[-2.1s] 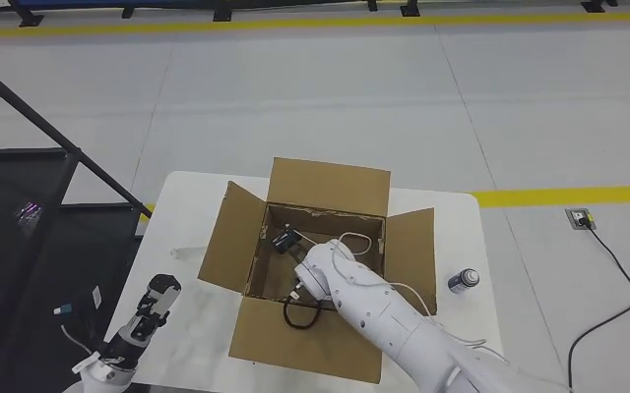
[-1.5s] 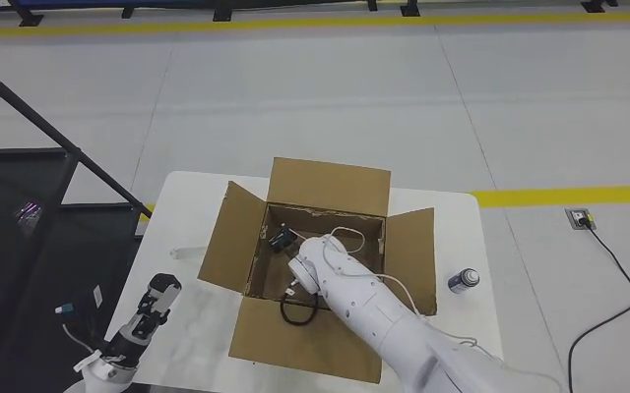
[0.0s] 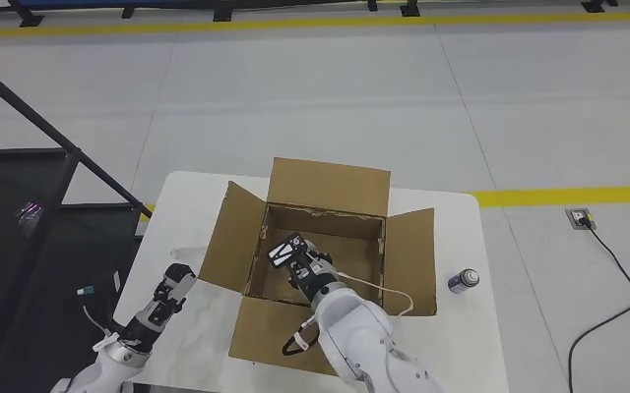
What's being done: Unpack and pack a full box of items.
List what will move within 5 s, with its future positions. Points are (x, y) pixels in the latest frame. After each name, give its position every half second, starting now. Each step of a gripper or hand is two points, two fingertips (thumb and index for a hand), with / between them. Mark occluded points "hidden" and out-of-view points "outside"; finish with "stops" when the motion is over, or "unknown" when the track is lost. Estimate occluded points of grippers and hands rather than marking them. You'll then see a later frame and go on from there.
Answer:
small metal cylinder: (299, 248) (299, 248) (299, 248) (299, 248) (299, 248) (302, 246) (394, 254) (490, 269) (508, 284) (492, 297) (475, 310)
robot's left gripper: (184, 266)/(192, 278) (184, 266)/(192, 278) (185, 266)/(192, 278) (184, 266)/(192, 278) (185, 266)/(192, 278) (184, 263)/(189, 273) (182, 262)/(186, 268) (189, 259)/(195, 263) stops
robot's right gripper: (291, 255)/(302, 248) (291, 255)/(302, 248) (291, 255)/(302, 248) (291, 255)/(302, 248) (291, 255)/(302, 248) (292, 252)/(306, 244) (351, 234)/(369, 227) (494, 274)/(516, 276) (491, 274)/(513, 275) (470, 313)/(486, 314) (452, 308)/(465, 309)

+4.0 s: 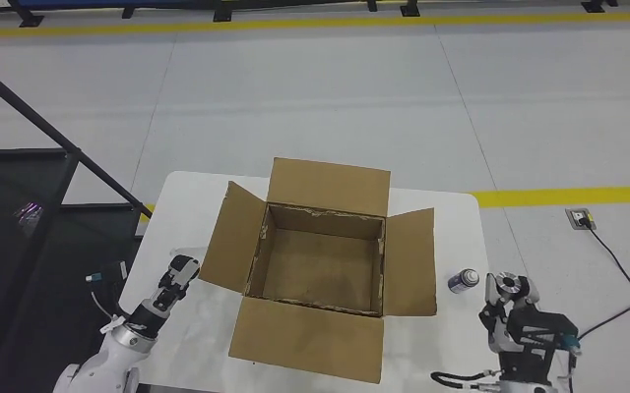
small metal cylinder: (508, 284) (492, 297) (475, 310) (464, 317) (461, 315) stops
robot's left gripper: (189, 259)/(194, 263) (189, 259)/(194, 263) (189, 259)/(194, 263) (189, 259)/(194, 263) (189, 259)/(194, 263) (189, 259)/(194, 263) (189, 259)/(194, 263) (173, 253)/(177, 258) (152, 262)/(155, 268) (163, 264)/(167, 272) (163, 264)/(166, 271)
robot's right gripper: (491, 274)/(513, 275) (470, 313)/(486, 314) (452, 308)/(465, 309) (453, 307)/(466, 309) (453, 304)/(467, 307) (450, 307)/(471, 311) (450, 306)/(478, 311) (470, 302)/(510, 307) (439, 292)/(461, 295) (418, 273)/(443, 278) (389, 261)/(423, 269)

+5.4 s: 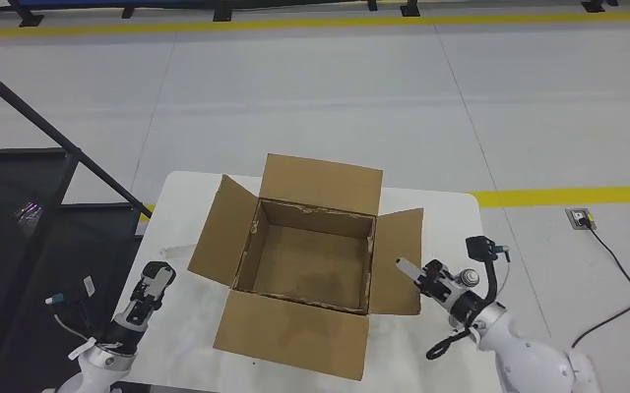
small metal cylinder: (460, 319) (460, 319) (460, 319) (461, 318) (444, 283) (403, 266) hidden hidden hidden hidden hidden
robot's left gripper: (163, 264)/(166, 271) (163, 264)/(166, 271) (163, 264)/(166, 271) (163, 264)/(166, 271) (163, 264)/(166, 271) (158, 271)/(163, 280) (153, 275)/(163, 279) (137, 279)/(158, 276) (180, 278)/(215, 280) stops
robot's right gripper: (396, 261)/(427, 268) (453, 312)/(498, 324) (438, 313)/(488, 329) (453, 311)/(470, 317) (472, 282)/(483, 284) (339, 256)/(351, 254) (294, 237)/(305, 236) (295, 243)/(306, 241) (293, 245)/(303, 242) (290, 254)/(303, 251) (263, 254)/(313, 242)

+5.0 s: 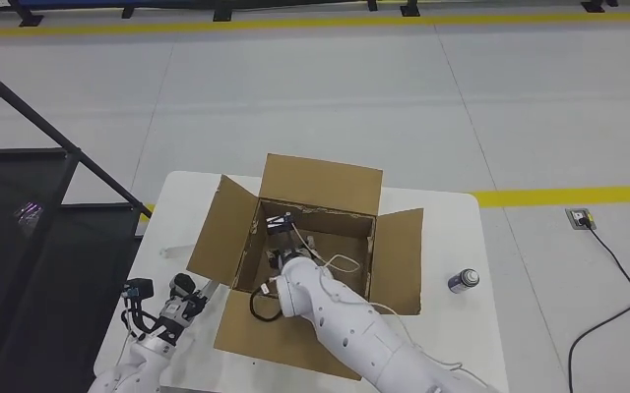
blue spray can: (464, 281) (464, 281) (464, 281) (464, 281) (465, 281) (477, 263) (366, 242) hidden hidden hidden hidden
robot's left gripper: (184, 276)/(219, 279) (188, 275)/(224, 279) (183, 274)/(219, 277) (188, 274)/(223, 279) (185, 277)/(221, 282) (186, 276)/(222, 281) (181, 276)/(216, 280) (168, 278)/(202, 280) (171, 277)/(206, 281) (157, 272)/(193, 273) (161, 262)/(204, 265)
robot's right gripper: (263, 254)/(313, 242) (265, 251)/(325, 240) (458, 244)/(528, 283) (448, 269)/(501, 296) (451, 270)/(489, 288) (469, 257)/(483, 263) (379, 224)/(397, 222) (311, 245)/(325, 241) (317, 257)/(330, 253) (294, 261)/(346, 247) (274, 257)/(338, 240)

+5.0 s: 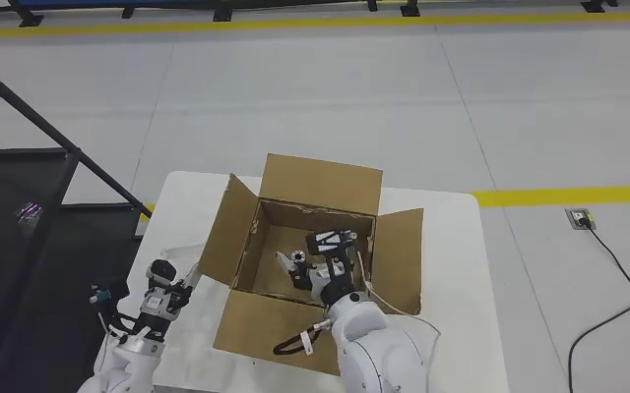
robot's left gripper: (161, 262)/(204, 265) (193, 267)/(237, 275) (204, 267)/(249, 274) (207, 267)/(251, 272) (212, 263)/(257, 270) (215, 263)/(260, 273) (204, 259)/(249, 267) (202, 300)/(221, 309) (229, 333)/(223, 341) (233, 336)/(220, 346) (236, 315)/(213, 328)
robot's right gripper: (274, 257)/(338, 240) (365, 263)/(408, 255) (407, 255)/(430, 263) (336, 281)/(361, 258) (277, 275)/(312, 261) (279, 271)/(313, 261) (279, 269)/(313, 258) (284, 274)/(318, 252) (336, 226)/(362, 222) (378, 192)/(398, 202) (374, 174)/(384, 191)

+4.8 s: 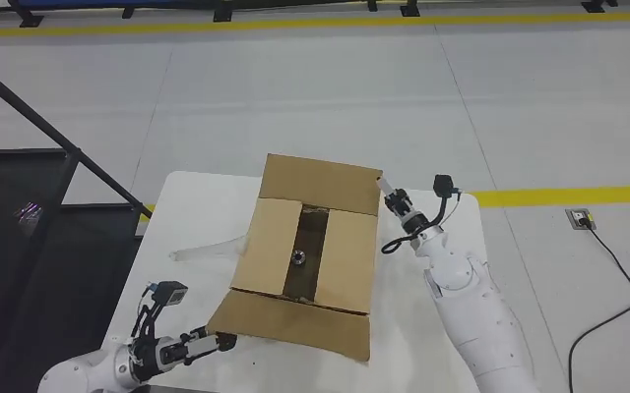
cardboard box: (306, 260) (308, 247) (307, 258) (308, 257) (309, 256) (309, 255) (309, 255) (312, 254) (316, 253) stops
robot's left gripper: (236, 328)/(214, 342) (235, 296)/(219, 305) (245, 284)/(244, 291) (259, 280)/(270, 285) (261, 277)/(275, 282) (264, 278)/(280, 282) (242, 269)/(253, 276) (228, 268)/(246, 279) (242, 276)/(259, 293) (224, 269)/(238, 274) (233, 262)/(239, 249)
robot's right gripper: (377, 178)/(393, 194) (379, 179)/(376, 191) (400, 192)/(377, 201) (380, 206)/(366, 226) (359, 222)/(349, 240) (370, 227)/(353, 240) (351, 235)/(346, 249) (357, 238)/(350, 252) (364, 232)/(357, 247) (369, 224)/(365, 242) (367, 227)/(364, 244)

